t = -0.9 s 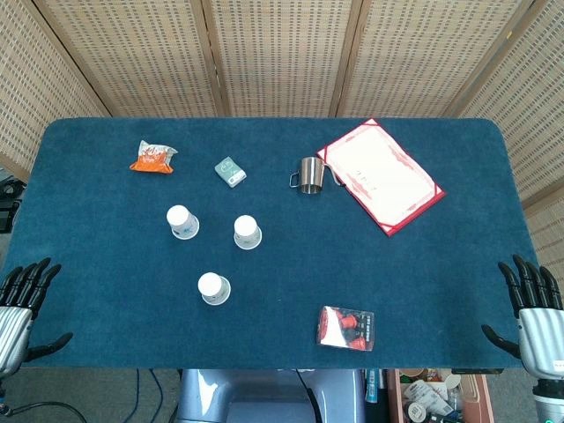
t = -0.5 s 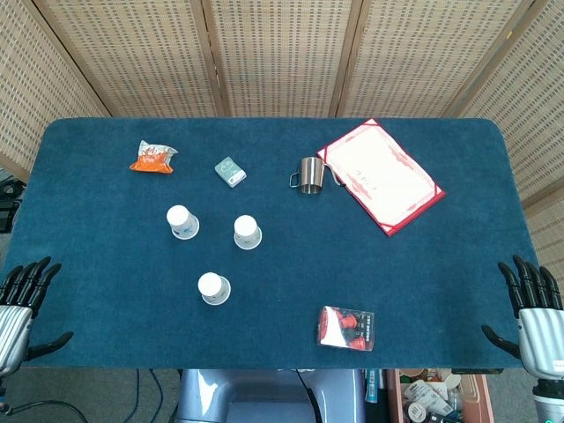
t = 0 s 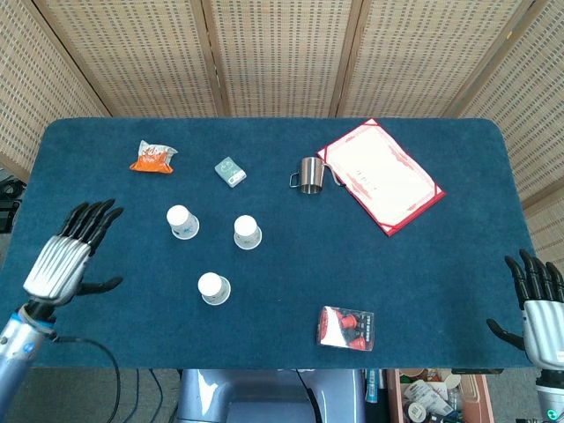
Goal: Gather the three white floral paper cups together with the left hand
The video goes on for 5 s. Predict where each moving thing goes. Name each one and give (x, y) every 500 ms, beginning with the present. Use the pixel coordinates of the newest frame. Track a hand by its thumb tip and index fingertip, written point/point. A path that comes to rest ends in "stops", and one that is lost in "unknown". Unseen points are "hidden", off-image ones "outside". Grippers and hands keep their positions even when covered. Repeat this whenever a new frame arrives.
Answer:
white floral paper cup: (248, 232) (248, 232) (248, 232) (248, 232) (248, 231) (245, 228) (229, 223) (214, 226) (208, 225) stops
left robot hand: (122, 279)/(123, 210) (219, 247)/(243, 189) (232, 249)/(254, 202) (239, 247)/(256, 209) (244, 242)/(255, 212) (244, 237)/(252, 212) (228, 232)/(234, 206) (212, 233)/(217, 207) (209, 234)/(219, 193) (205, 252)/(227, 202) (203, 286)/(233, 247)
right robot hand: (488, 321)/(506, 257) (503, 313)/(528, 250) (513, 314)/(542, 251) (517, 314)/(548, 251) (518, 314)/(550, 250) (519, 314)/(550, 250) (517, 314)/(548, 250) (513, 314)/(543, 251) stops

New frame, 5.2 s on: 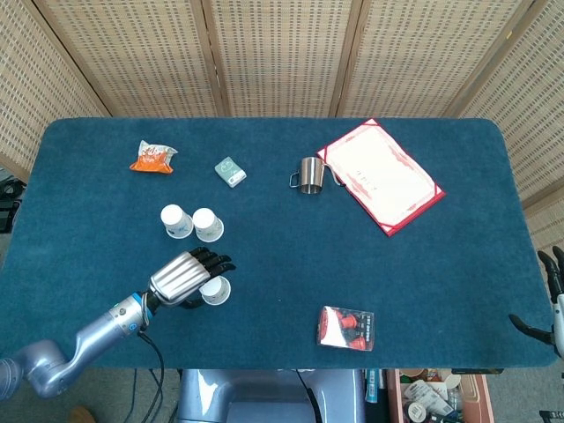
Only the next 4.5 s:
white floral paper cup: (214, 288) (214, 288) (214, 287) (199, 262) (176, 221) (173, 207) (179, 208) (182, 209) stops
left robot hand: (204, 301)/(235, 268) (209, 301)/(233, 275) (212, 300)/(227, 280) (199, 274)/(209, 254) (178, 231)/(181, 208) (175, 215)/(175, 194) (180, 215)/(180, 194) (184, 218)/(185, 196) (182, 219)/(188, 191) (182, 219)/(192, 180)

